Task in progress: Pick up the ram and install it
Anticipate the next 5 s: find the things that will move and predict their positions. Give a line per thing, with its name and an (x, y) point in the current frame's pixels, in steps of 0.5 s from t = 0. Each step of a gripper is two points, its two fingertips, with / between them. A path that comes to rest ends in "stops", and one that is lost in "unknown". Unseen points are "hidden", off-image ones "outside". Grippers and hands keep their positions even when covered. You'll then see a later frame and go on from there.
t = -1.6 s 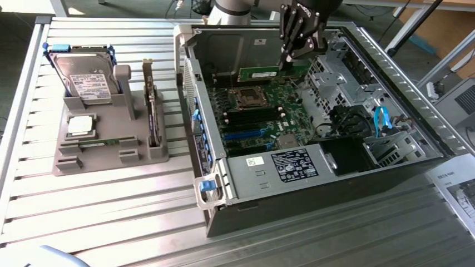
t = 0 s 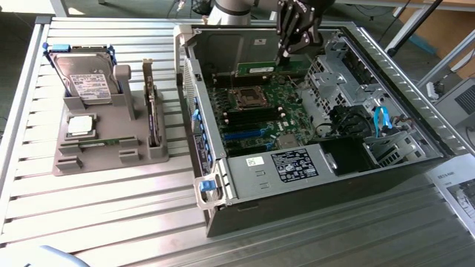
green RAM stick: (270, 67) (270, 67) (270, 67) (270, 68) (269, 70) (267, 73) (266, 76) (265, 79) (264, 82) (263, 85) (262, 88)
black robot gripper: (282, 66)/(280, 63) (282, 66)/(280, 63) (282, 65)/(279, 63) (281, 66)/(279, 63) (280, 68)/(278, 65) (279, 70)/(277, 67) (278, 74)/(276, 71) (276, 77)/(275, 74) (275, 80)/(274, 77) (274, 83)/(272, 80) (272, 87)/(271, 84)

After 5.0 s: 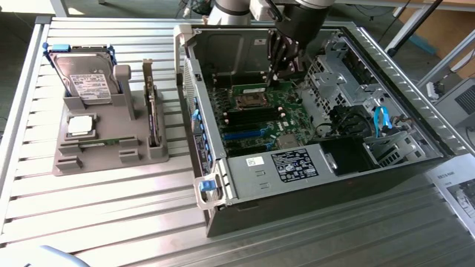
green RAM stick: (262, 88) (261, 92) (260, 94) (259, 96) (258, 99) (257, 101) (256, 103) (256, 105) stops
black robot gripper: (272, 87)/(271, 84) (271, 90)/(270, 87) (271, 92)/(269, 89) (270, 95)/(268, 92) (269, 97)/(267, 94) (268, 100)/(266, 97) (267, 101)/(265, 98) (266, 103)/(265, 100) stops

